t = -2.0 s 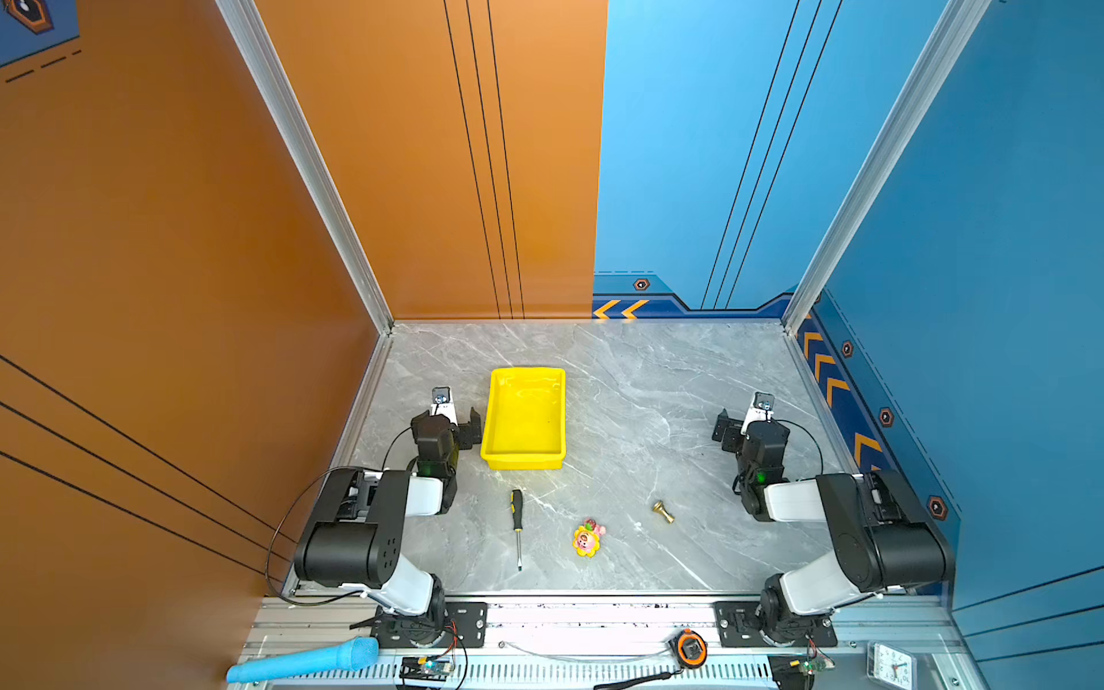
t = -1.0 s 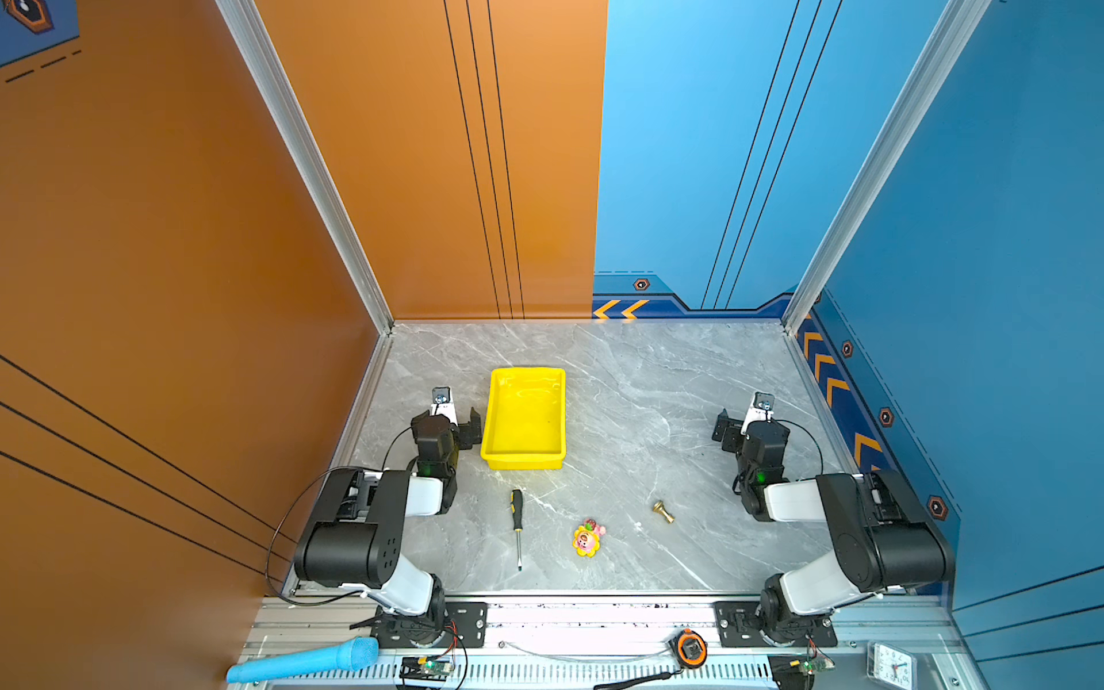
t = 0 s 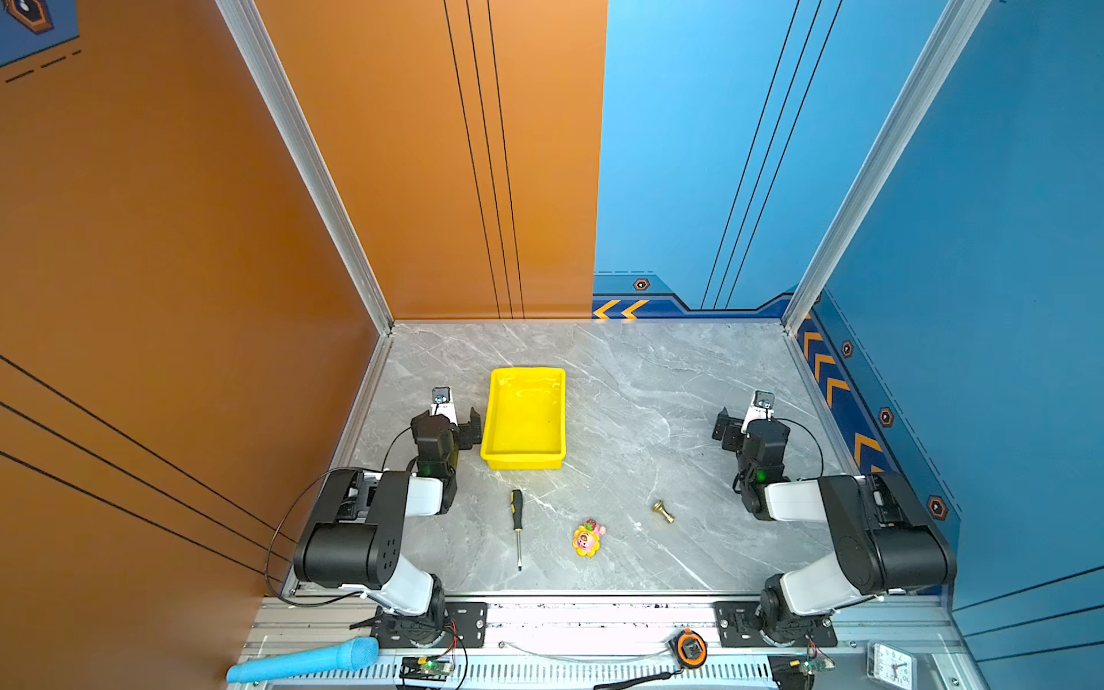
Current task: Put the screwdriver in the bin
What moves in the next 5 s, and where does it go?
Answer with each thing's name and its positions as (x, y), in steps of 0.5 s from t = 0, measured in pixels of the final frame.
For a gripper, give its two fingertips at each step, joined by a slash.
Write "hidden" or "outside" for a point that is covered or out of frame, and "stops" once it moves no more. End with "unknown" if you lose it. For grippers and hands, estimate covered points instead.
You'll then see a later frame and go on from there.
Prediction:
robot's left gripper: (431, 412)/(473, 410) (416, 410)/(460, 404) (411, 423)/(455, 410) (457, 474)/(503, 467) (483, 504)/(530, 499) (486, 519)/(533, 513) (490, 526)/(533, 520) (501, 526)/(527, 523) (514, 521)/(523, 520) (515, 527)/(524, 526) (520, 500)/(529, 499)
robot's right gripper: (725, 410)/(769, 419) (717, 401)/(764, 407) (724, 395)/(773, 407) (661, 427)/(705, 422) (610, 483)/(644, 453) (606, 498)/(639, 464) (597, 516)/(624, 476) (596, 520)/(622, 479) (599, 519)/(626, 478) (606, 503)/(638, 465) (612, 480)/(646, 449)

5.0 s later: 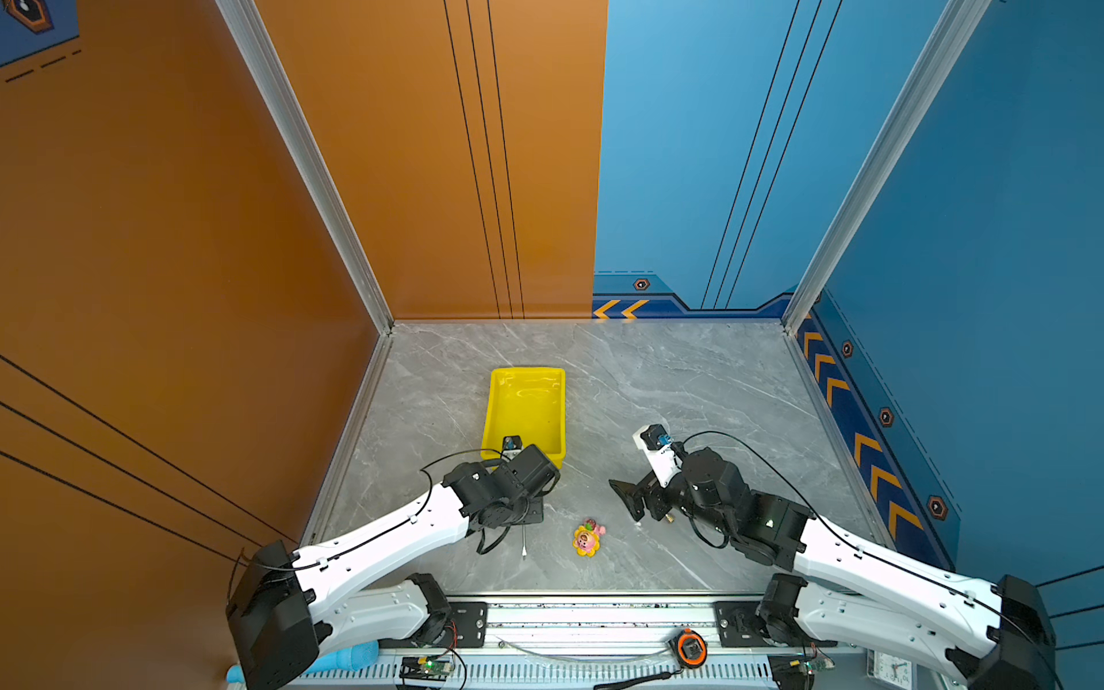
black-handled screwdriver: (523, 512) (533, 430) (530, 411) (530, 419) stops
robot's left gripper: (519, 505)/(528, 504) (529, 422)/(537, 422) (527, 403)/(534, 403) (526, 411)/(533, 411) (528, 418)/(535, 418) (529, 420)/(536, 420) (527, 420)/(538, 420) (521, 400)/(548, 399) (506, 408)/(551, 409) (479, 432)/(526, 435) (418, 445)/(466, 438)
robot's right gripper: (611, 482)/(646, 451) (606, 455)/(642, 426) (600, 445)/(636, 417) (599, 441)/(635, 415) (602, 437)/(638, 413) (607, 431)/(643, 407) (613, 425)/(651, 401) (625, 427)/(665, 403) (656, 437)/(699, 415) (690, 448)/(739, 434) (733, 436)/(788, 442)

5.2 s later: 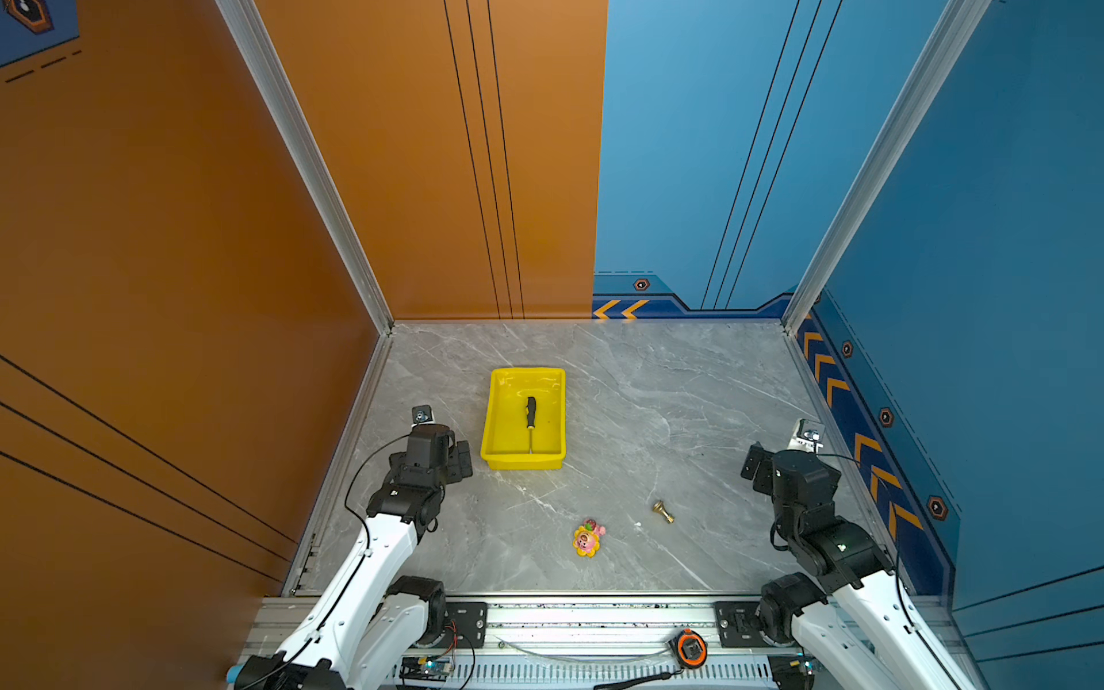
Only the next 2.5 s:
robot's left gripper: (412, 457)/(458, 448) (409, 448)/(453, 440) (414, 425)/(458, 419) (423, 425)/(464, 420) (426, 422)/(467, 417) (436, 414)/(477, 413)
robot's right gripper: (757, 445)/(811, 461) (756, 450)/(805, 467) (746, 434)/(791, 449) (735, 414)/(778, 426) stops

